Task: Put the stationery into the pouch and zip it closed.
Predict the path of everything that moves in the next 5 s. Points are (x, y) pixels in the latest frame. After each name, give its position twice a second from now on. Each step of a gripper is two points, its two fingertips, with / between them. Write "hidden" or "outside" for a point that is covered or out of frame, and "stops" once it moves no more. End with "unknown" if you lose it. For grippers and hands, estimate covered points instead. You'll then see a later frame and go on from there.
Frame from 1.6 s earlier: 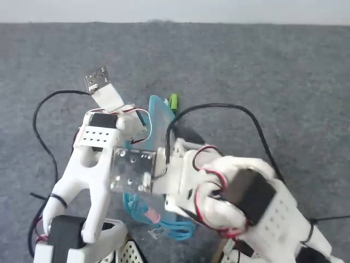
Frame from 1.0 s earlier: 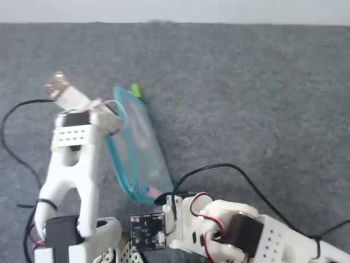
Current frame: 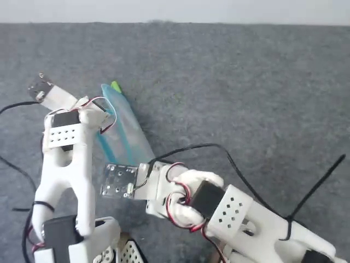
translucent blue-trimmed zipper pouch: (128, 145) (128, 145) (131, 145) (127, 139) (126, 138) (126, 138) (132, 125) (131, 117) (128, 116) (125, 116) (122, 114)
green-capped pen: (130, 110) (130, 110) (128, 106) (127, 105) (127, 105) (127, 105) hidden (118, 112) (109, 107) (103, 103) (100, 101)
green and white glue stick: (137, 152) (137, 152) (139, 150) (138, 148) (137, 147) (137, 147) hidden (142, 134) (138, 132) hidden hidden
left gripper: (97, 139)/(101, 136) (97, 139)/(101, 136) (95, 134)/(98, 130) (93, 130)/(97, 127) (93, 130)/(97, 127) (93, 130)/(97, 127) (102, 129)/(108, 126) (99, 119)/(119, 115) (112, 136)/(137, 139) (128, 148)/(153, 158) (133, 145)/(160, 150)
right gripper: (149, 196)/(149, 186) (150, 195)/(150, 188) (145, 233)/(147, 222) (154, 208)/(159, 176) (148, 196)/(153, 168) (142, 184)/(148, 159) (151, 158)/(155, 149) (159, 148)/(162, 143) (160, 145)/(164, 141) stops

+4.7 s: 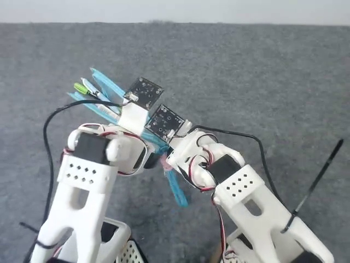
translucent blue-trimmed zipper pouch: (124, 116) (120, 112) (117, 115) (114, 118) (111, 116) (105, 113) (100, 112) (100, 112) (95, 105) (92, 106) (90, 107)
green-capped pen: (103, 103) (98, 99) (96, 98) (95, 97) (94, 97) (91, 94) (89, 94) (89, 94) (87, 89) hidden hidden
light blue pen: (103, 99) (97, 95) (95, 95) (94, 96) (94, 95) (90, 90) (90, 88) (90, 88) (87, 84) (85, 83) (83, 81)
left gripper: (133, 150)/(158, 161) (133, 141)/(161, 143) (131, 141)/(150, 142) (130, 139)/(139, 140) (131, 139)/(137, 139) (126, 136)/(131, 137) (124, 137)/(129, 138) (124, 137)/(129, 138) (114, 133)/(119, 133) (103, 133)/(109, 132) (92, 133)/(98, 131)
right gripper: (160, 145)/(164, 141) (162, 145)/(165, 140) (162, 145)/(165, 140) (162, 144)/(165, 140) (157, 154)/(161, 146) (149, 154)/(158, 139) (147, 155)/(161, 126) (146, 155)/(156, 127) (150, 156)/(157, 129) (147, 163)/(156, 137) (144, 170)/(154, 144)

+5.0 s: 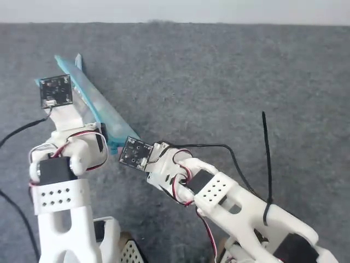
translucent blue-trimmed zipper pouch: (90, 107) (90, 107) (99, 105) (130, 98) (147, 102) (155, 113) (163, 123) (169, 132) (174, 138) (179, 145) (182, 149)
green-capped pen: hidden hidden hidden (103, 70) (110, 75) (121, 84) (133, 93) (140, 101) (144, 108) (148, 114) (149, 118)
light blue pen: (83, 81) (83, 81) (87, 79) (100, 69) (113, 71) (126, 80) (140, 89) (147, 96) (152, 101) (156, 105) (158, 108)
green and white glue stick: (108, 117) (108, 117) (115, 114) (140, 102) (153, 106) (158, 121) (162, 136) (166, 146) (170, 152) (173, 159) (175, 162)
pink eraser: hidden hidden hidden (129, 73) (133, 82) (141, 96) (148, 111) (154, 120) (157, 125) (160, 131) (163, 133)
left gripper: (92, 133)/(98, 131) (92, 133)/(98, 131) (91, 132)/(99, 129) (88, 128)/(101, 122) (86, 121)/(100, 113) (85, 113)/(98, 105) (84, 105)/(96, 97) (93, 101)/(104, 94) (109, 99)/(121, 96) (126, 98)/(137, 98) (133, 99)/(144, 100)
right gripper: (144, 170)/(154, 144) (150, 175)/(159, 151) (174, 162)/(178, 154) (220, 148)/(224, 141) (239, 147)/(243, 139) (240, 154)/(243, 144) (241, 162)/(244, 149) (238, 171)/(240, 157) (232, 182)/(233, 168) (226, 192)/(225, 178) (230, 172)/(231, 161)

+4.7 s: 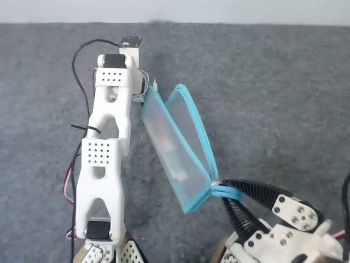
translucent blue-trimmed zipper pouch: (181, 148) (183, 149) (184, 150) (186, 151) (188, 149) (190, 147) (191, 145) (188, 146) (186, 146) stops
green-capped pen: (149, 117) (149, 118) (150, 120) (150, 121) (148, 119) (147, 117) (143, 109) (125, 73) (108, 37) (133, 59) (157, 81)
green and white glue stick: (174, 162) (175, 163) (176, 164) (177, 164) (181, 163) (185, 162) (188, 161) (185, 162) (181, 163) stops
pink eraser: (162, 133) (163, 133) (164, 133) (166, 133) (168, 132) (170, 131) (171, 131) (167, 132) (162, 134) stops
left gripper: (132, 97)/(144, 99) (134, 100)/(143, 101) (135, 102)/(143, 103) (136, 104)/(142, 104) (135, 104)/(141, 102) (134, 103)/(139, 100) (130, 96)/(136, 93) (118, 69)/(124, 65) (107, 42)/(113, 37) (130, 59)/(137, 56) (154, 76)/(161, 74)
right gripper: (223, 196)/(223, 182) (235, 157)/(237, 146) (247, 117)/(251, 111) (253, 88)/(260, 85) (239, 101)/(245, 96) (224, 114)/(230, 108) (208, 129)/(213, 122) (186, 155)/(189, 148) (164, 180)/(165, 174) (162, 182)/(164, 176) (161, 185)/(163, 178)

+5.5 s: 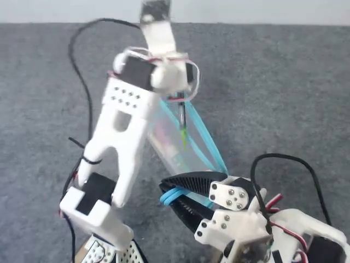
green-capped pen: (181, 103) (172, 69) (174, 84) (176, 99) (182, 119) (176, 138) (173, 142) stops
light blue pen: (153, 110) (153, 110) hidden hidden hidden hidden (153, 110) (150, 109) (146, 108) (124, 100) (120, 102)
left gripper: (177, 93)/(184, 92) (169, 73)/(176, 71) (170, 82)/(178, 80) (172, 90)/(179, 90) (179, 106)/(186, 106) (167, 99)/(187, 96) (139, 80)/(159, 72) (136, 84)/(151, 78) (140, 95)/(148, 93) (127, 57)/(138, 53) (113, 88)/(129, 81)
right gripper: (160, 187)/(162, 181) (160, 187)/(162, 181) (160, 187)/(162, 181) (160, 187)/(162, 181) (160, 187)/(162, 181) (160, 187)/(162, 181) (159, 188)/(161, 182) (157, 191)/(159, 185) (154, 195)/(156, 189) stops

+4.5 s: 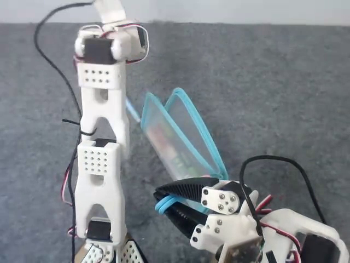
light blue pen: (124, 100) (120, 102) (119, 101) (116, 100) (149, 52) (171, 79) (183, 111) (185, 124) hidden hidden (159, 130)
left gripper: (127, 57)/(138, 53) (113, 88)/(129, 81) (113, 96)/(126, 90) (113, 97)/(119, 95) (148, 60)/(154, 58) (169, 84)/(176, 82) (179, 110)/(186, 108) (181, 121)/(189, 119) (183, 113)/(196, 110) (171, 98)/(187, 92) (138, 75)/(151, 67)

